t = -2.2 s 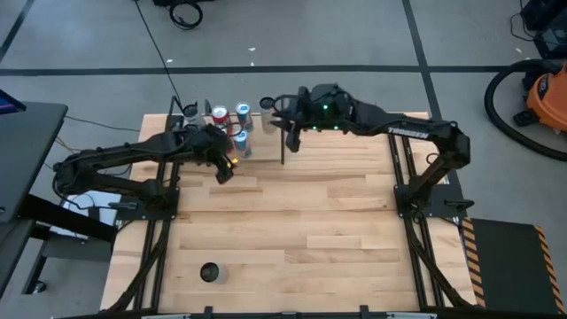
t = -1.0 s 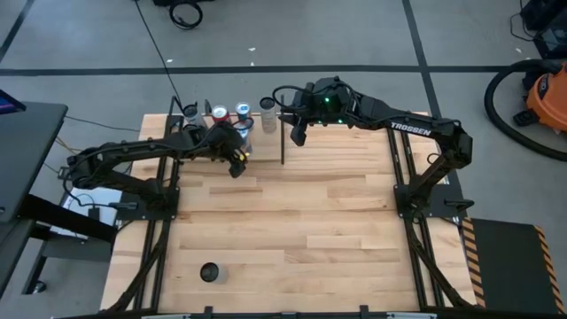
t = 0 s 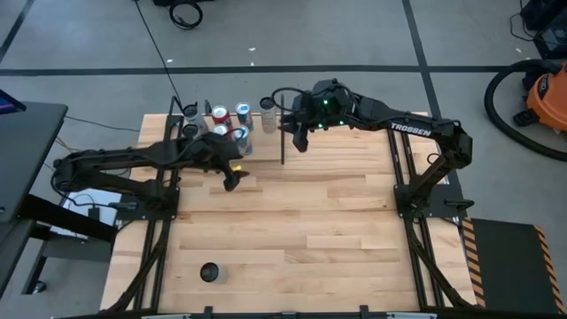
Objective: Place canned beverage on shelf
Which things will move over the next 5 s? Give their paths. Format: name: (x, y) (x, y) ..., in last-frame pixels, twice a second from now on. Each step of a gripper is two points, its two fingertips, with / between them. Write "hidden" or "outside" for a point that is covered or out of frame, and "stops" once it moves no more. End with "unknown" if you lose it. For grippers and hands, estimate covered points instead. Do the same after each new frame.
robot's left gripper: (243, 157)/(250, 172) (248, 186)/(250, 203) (243, 206)/(246, 223) (239, 232)/(239, 249) (243, 227)/(239, 248) (244, 223)/(241, 244) (247, 216)/(245, 237) (248, 205)/(248, 226) (219, 217)/(222, 238) (204, 235)/(204, 256) (197, 252)/(197, 273)
robot's right gripper: (278, 127)/(280, 121) (280, 162)/(280, 155) (287, 187)/(287, 180) (289, 195)/(289, 187) (285, 194)/(285, 186) (281, 191)/(281, 182) (283, 196)/(282, 175) (284, 202)/(283, 176) (287, 204)/(285, 178) stops

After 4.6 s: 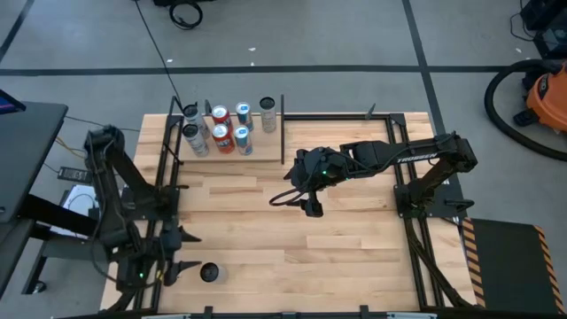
silver can with black lid: (214, 273) (214, 273) (216, 272) (218, 270) (222, 267) (227, 255) (240, 235) (251, 217) (259, 217) (261, 217) (263, 213)
robot's left gripper: (202, 241)/(202, 262) (199, 254)/(198, 275) (203, 258)/(204, 279) (207, 263)/(208, 284) (216, 260)/(218, 281) (230, 245)/(235, 265) (241, 226)/(247, 244) (251, 205)/(256, 223) (258, 210)/(260, 229) (253, 208)/(256, 226) (254, 203)/(256, 221)
robot's right gripper: (287, 206)/(284, 180) (287, 206)/(284, 180) (287, 206)/(284, 180) (287, 206)/(284, 180) (287, 206)/(284, 180) (288, 206)/(284, 180) (288, 206)/(284, 180) (289, 205)/(284, 180) (291, 206)/(284, 180) (294, 218)/(281, 195) (287, 210)/(273, 188)

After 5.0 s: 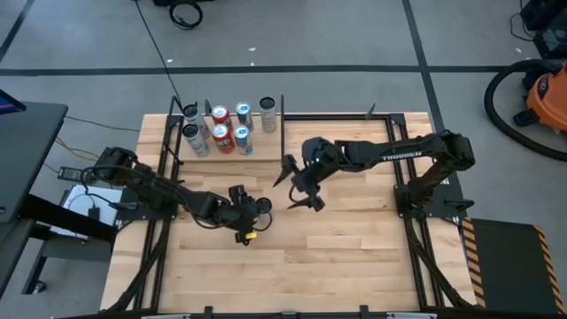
silver can with black lid: (263, 213) (268, 203) (273, 198) (274, 198) (277, 196) (279, 197) (279, 198) (279, 198) (282, 193) (283, 192) (284, 189)
robot's left gripper: (254, 203)/(256, 221) (260, 194)/(264, 212) (268, 189)/(270, 207) (271, 189)/(273, 207) (276, 186)/(279, 204) (285, 187)/(287, 205) (281, 186)/(283, 205) (281, 188)/(283, 206) (280, 190)/(283, 207) (284, 189)/(287, 206) (284, 184)/(288, 201)
robot's right gripper: (287, 210)/(273, 188) (286, 198)/(276, 176) (287, 199)/(276, 176) (287, 198)/(276, 176) (289, 198)/(279, 176) (290, 198)/(280, 177) (289, 200)/(278, 178) (288, 199)/(278, 177) (289, 200)/(279, 178) (289, 199)/(279, 177) (292, 188)/(284, 165)

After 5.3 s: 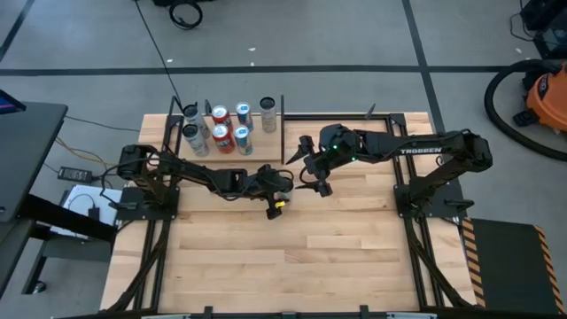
silver can with black lid: (284, 190) (287, 196) (290, 196) (291, 197) (291, 198) (290, 198) (291, 184) (274, 146) (270, 133) (268, 128) (268, 134)
robot's left gripper: (286, 185)/(290, 199) (290, 191)/(291, 205) (296, 197)/(294, 212) (295, 192)/(294, 207) (295, 193)/(293, 208) (294, 191)/(292, 209) (277, 176)/(277, 195) (262, 151)/(261, 173) (250, 147)/(250, 169) (247, 150)/(247, 171) (245, 151)/(246, 171)
robot's right gripper: (295, 188)/(286, 164) (296, 186)/(290, 162) (300, 204)/(291, 180) (294, 208)/(287, 184) (293, 212)/(287, 193) (292, 210)/(288, 194) (287, 192)/(285, 176) (274, 152)/(275, 134) (274, 126)/(278, 109) (266, 133)/(268, 118) (263, 138)/(265, 123)

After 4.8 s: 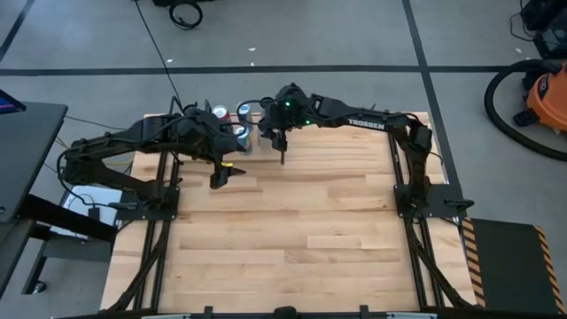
robot's left gripper: (245, 151)/(246, 171) (245, 151)/(246, 172) (245, 151)/(246, 172) (245, 151)/(246, 172) (230, 155)/(232, 175) (221, 170)/(221, 189) (228, 192)/(224, 211) (229, 211)/(220, 229) (229, 213)/(220, 230) (229, 208)/(223, 226) (230, 206)/(224, 224)
robot's right gripper: (262, 135)/(263, 120) (264, 139)/(266, 124) (264, 137)/(266, 121) (261, 134)/(262, 117) (277, 132)/(277, 114) (320, 156)/(316, 133) (331, 183)/(328, 162) (336, 194)/(333, 175) (338, 199)/(335, 180) (338, 203)/(335, 185) (338, 203)/(335, 186)

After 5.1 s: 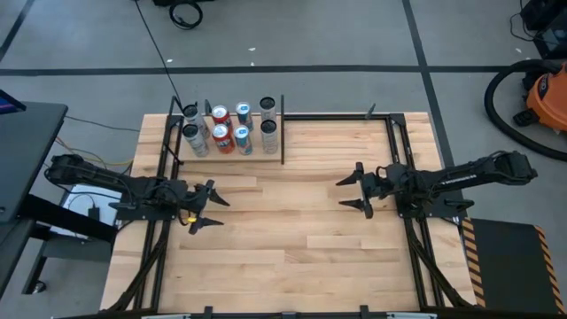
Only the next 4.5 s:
robot's left gripper: (230, 206)/(224, 224) (229, 195)/(225, 214) (223, 180)/(220, 199) stops
robot's right gripper: (338, 202)/(336, 185) (349, 181)/(347, 162) (363, 170)/(363, 151) (376, 167)/(375, 147) stops

